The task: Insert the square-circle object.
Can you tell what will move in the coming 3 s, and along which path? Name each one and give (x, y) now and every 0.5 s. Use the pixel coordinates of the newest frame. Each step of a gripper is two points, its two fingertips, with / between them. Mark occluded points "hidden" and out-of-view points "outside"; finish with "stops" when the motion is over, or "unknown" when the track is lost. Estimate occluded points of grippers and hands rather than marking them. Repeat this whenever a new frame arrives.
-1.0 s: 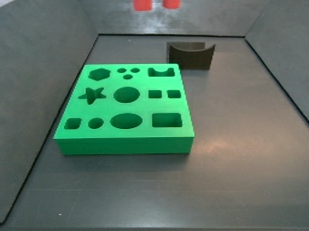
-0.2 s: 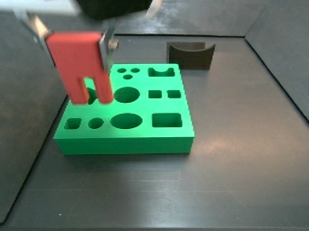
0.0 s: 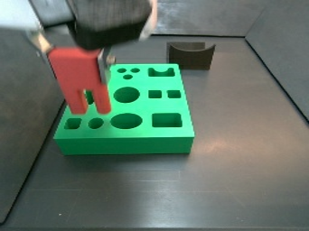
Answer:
red square-circle peg: (80, 78) (72, 96) (65, 106) (73, 103) (80, 103) (78, 108) (81, 111)
green shape board: (127, 106) (127, 106) (118, 105) (123, 102) (128, 101) stops
robot gripper: (55, 78)/(106, 82) (48, 94)/(96, 98) (43, 103)/(88, 107) (52, 104)/(96, 106) (59, 106)/(102, 107) (58, 110)/(101, 109) (60, 113)/(104, 113)

